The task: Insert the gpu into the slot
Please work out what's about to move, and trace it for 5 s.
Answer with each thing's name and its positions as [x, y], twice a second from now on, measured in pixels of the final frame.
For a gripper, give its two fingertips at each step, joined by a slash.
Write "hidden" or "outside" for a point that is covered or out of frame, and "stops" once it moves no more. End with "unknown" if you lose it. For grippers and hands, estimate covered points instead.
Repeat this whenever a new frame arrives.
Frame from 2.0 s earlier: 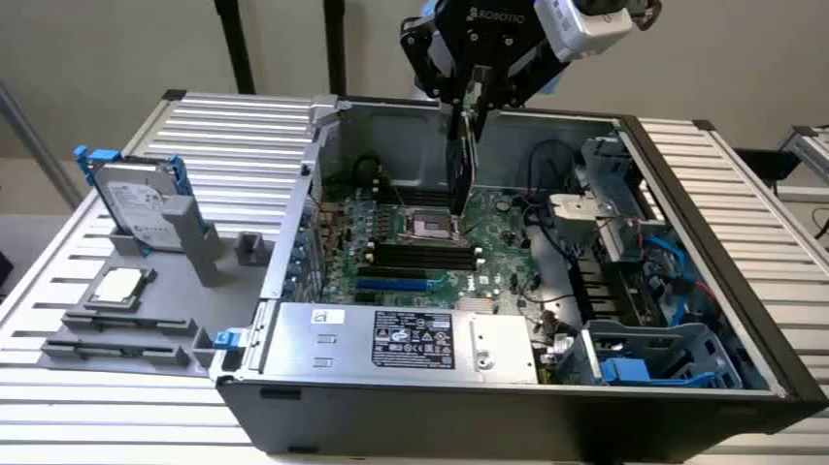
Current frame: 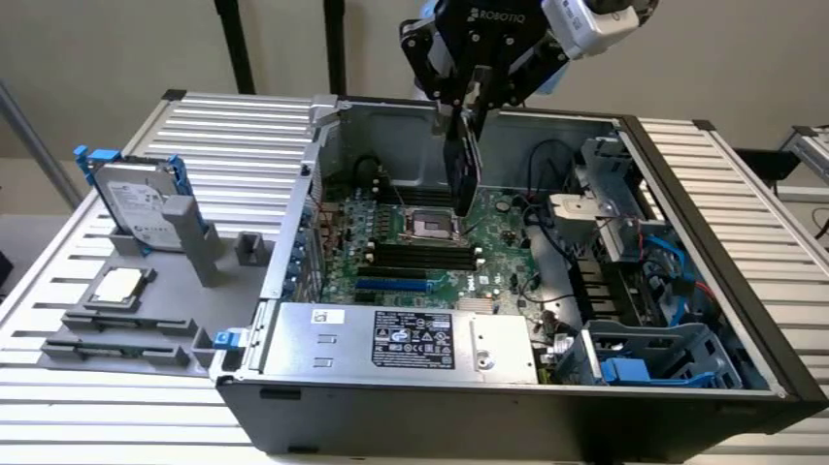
graphics card: [462, 159] [461, 157] [459, 154] [457, 152] [455, 151] [454, 150] stops

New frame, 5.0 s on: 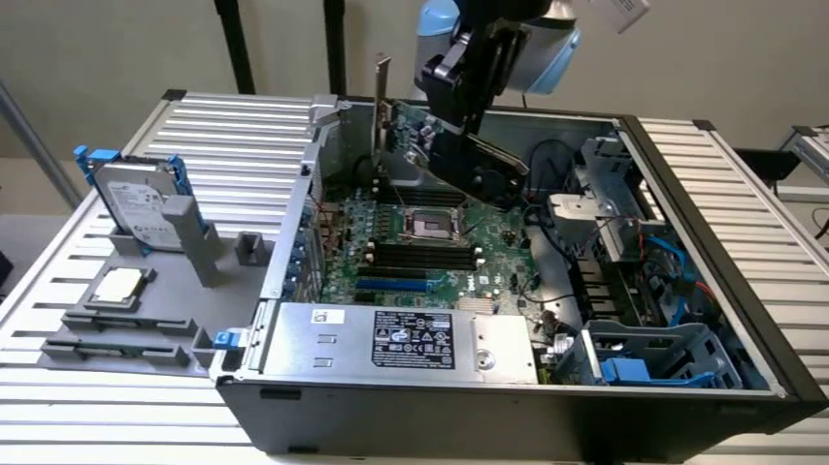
graphics card: [448, 147] [448, 151] [447, 155] [446, 159] [443, 163] [440, 168] [433, 175] [424, 184] [417, 193] [412, 204] [407, 213]
gripper: [461, 140]/[452, 148] [461, 142]/[454, 150] [460, 145]/[455, 154] [459, 148]/[454, 158] [457, 150]/[454, 160] [454, 155]/[453, 166] [447, 162]/[446, 173] [435, 169]/[435, 180] [429, 178]/[428, 190] [422, 188]/[422, 199] [419, 198]/[418, 210]

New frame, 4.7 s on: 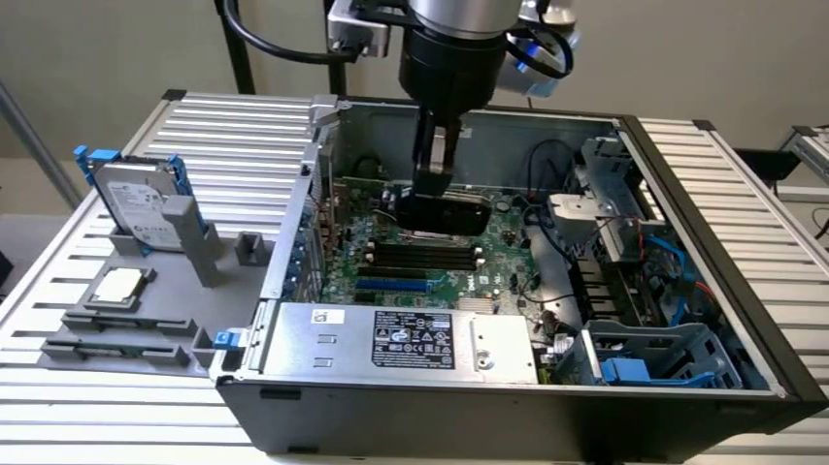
graphics card: [409, 208] [405, 216] [401, 224] [398, 231] [396, 237] [394, 243] [392, 246] [391, 249] stops
gripper: [421, 192]/[420, 203] [417, 202]/[417, 214] [413, 211]/[412, 223] [410, 217]/[409, 229] [408, 222]/[407, 234] [406, 228]/[405, 240] [405, 234]/[404, 245] [403, 238]/[402, 249] stops

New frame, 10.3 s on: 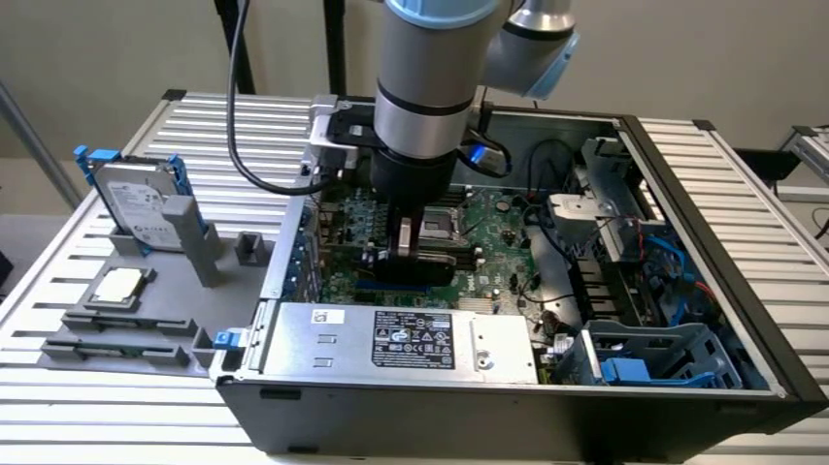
gripper: [396, 253]/[395, 265] [395, 254]/[395, 266] [395, 256]/[394, 267] [394, 257]/[394, 269] [394, 259]/[394, 271] [394, 261]/[393, 272] [394, 257]/[393, 270] [394, 243]/[394, 260] [394, 232]/[394, 250] [387, 232]/[386, 243] [375, 236]/[375, 237]

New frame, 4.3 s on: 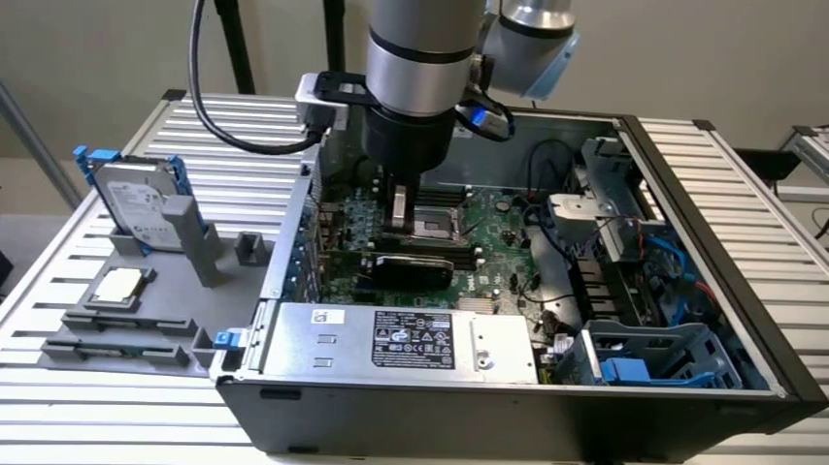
gripper: [391, 230]/[390, 245] [380, 236]/[380, 237] [368, 235]/[368, 236] [359, 236]/[359, 237] [350, 238]/[350, 239] [338, 240]/[338, 240] [330, 241]/[330, 241] stops

